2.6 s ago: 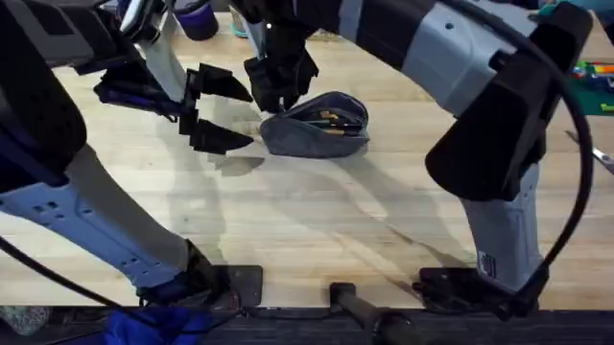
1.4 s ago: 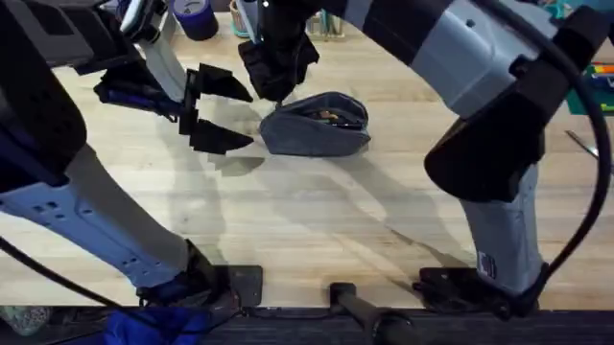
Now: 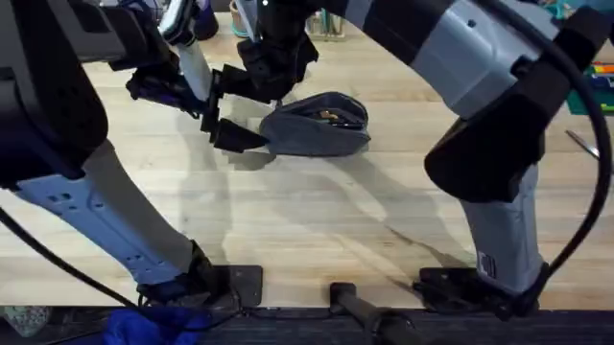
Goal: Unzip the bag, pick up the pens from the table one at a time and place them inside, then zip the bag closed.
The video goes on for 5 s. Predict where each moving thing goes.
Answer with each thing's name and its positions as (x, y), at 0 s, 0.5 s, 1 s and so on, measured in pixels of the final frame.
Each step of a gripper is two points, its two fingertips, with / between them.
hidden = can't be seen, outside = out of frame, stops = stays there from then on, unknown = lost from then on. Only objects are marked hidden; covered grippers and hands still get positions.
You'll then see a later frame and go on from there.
robot's left gripper: (270, 102)/(269, 136) (273, 104)/(271, 135) (272, 118)/(272, 119) stops
robot's right gripper: (277, 93)/(277, 93) (277, 93)/(277, 93) (277, 92)/(277, 92) (279, 94)/(279, 93) (295, 96)/(295, 96) (332, 88)/(333, 88) (357, 75)/(357, 75) (355, 74)/(356, 74) (335, 79)/(380, 65) (308, 41)/(356, 36) (279, 50)/(326, 43)

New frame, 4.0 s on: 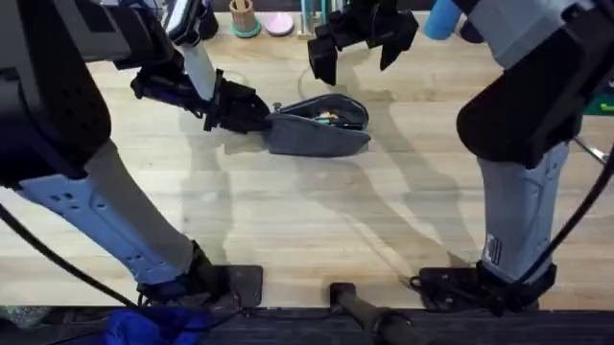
robot's right gripper: (335, 79)/(380, 65) (308, 41)/(356, 36) (279, 50)/(326, 43) (274, 63)/(321, 54) (269, 79)/(313, 65) (268, 96)/(310, 80) (264, 102)/(303, 85) (268, 107)/(300, 93) (282, 102)/(286, 100) (284, 102)/(284, 102) (282, 92)/(282, 92)

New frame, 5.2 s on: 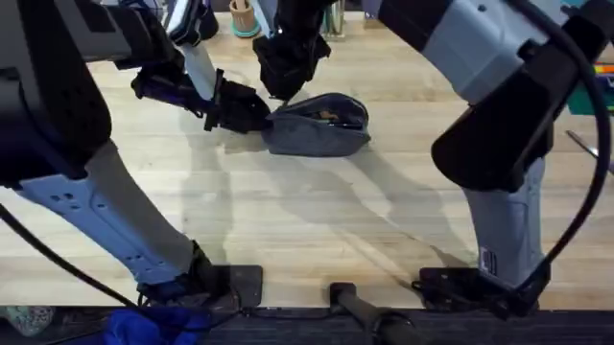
robot's right gripper: (285, 93)/(285, 93) (301, 98)/(301, 98) (327, 90)/(327, 90) (330, 88)/(330, 88) (307, 82)/(352, 67) (300, 67)/(351, 59) (281, 71)/(334, 77) (276, 66)/(327, 78) (275, 85)/(319, 96) (273, 90)/(312, 101) (277, 98)/(303, 105)

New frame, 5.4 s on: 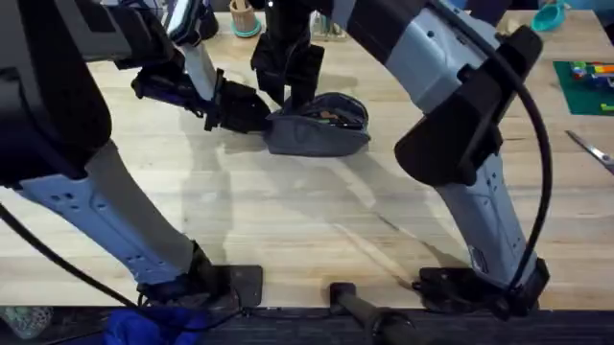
robot's right gripper: (285, 102)/(292, 104) (289, 103)/(289, 103) (297, 103)/(297, 103) (300, 99)/(301, 99) (301, 95)/(301, 95) (302, 94)/(302, 94) (304, 93)/(304, 93) (325, 96)/(325, 96) (333, 98)/(333, 98) (345, 108)/(345, 108) (374, 117)/(374, 117)

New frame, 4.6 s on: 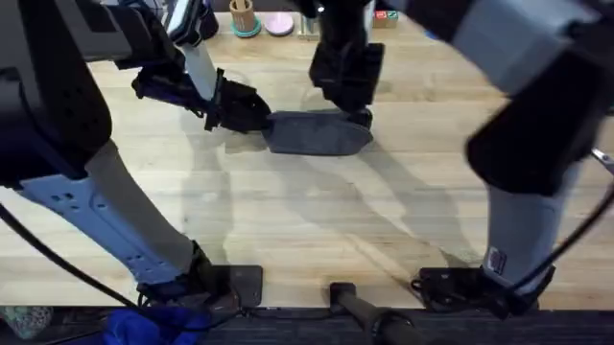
robot's right gripper: (353, 108)/(353, 108) (380, 121)/(380, 121) (396, 136)/(396, 136) (393, 144)/(393, 144) (375, 135)/(417, 149) (376, 131)/(425, 137) (376, 138)/(423, 131) (362, 134)/(407, 123) (354, 142)/(387, 132) (360, 140)/(380, 134) (369, 137)/(370, 137)

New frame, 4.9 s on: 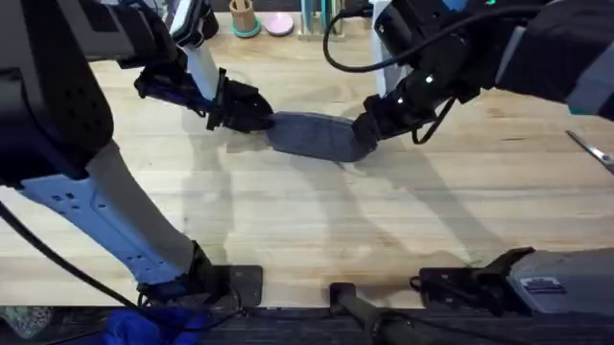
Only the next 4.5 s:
robot's left gripper: (274, 118)/(274, 118) (274, 118)/(274, 118) (274, 118)/(274, 118) (275, 118)/(275, 118) (275, 118)/(275, 118) (275, 118)/(275, 118) (275, 118)/(275, 118) (274, 106)/(274, 127) (264, 89)/(272, 109) (233, 66)/(261, 84)
robot's right gripper: (365, 138)/(375, 136) (370, 137)/(370, 137) (380, 137)/(380, 137) (388, 148)/(389, 148) (391, 152)/(395, 151) (380, 157)/(421, 152) (382, 143)/(425, 139) (390, 119)/(437, 111) (394, 92)/(443, 82) (402, 87)/(455, 76)

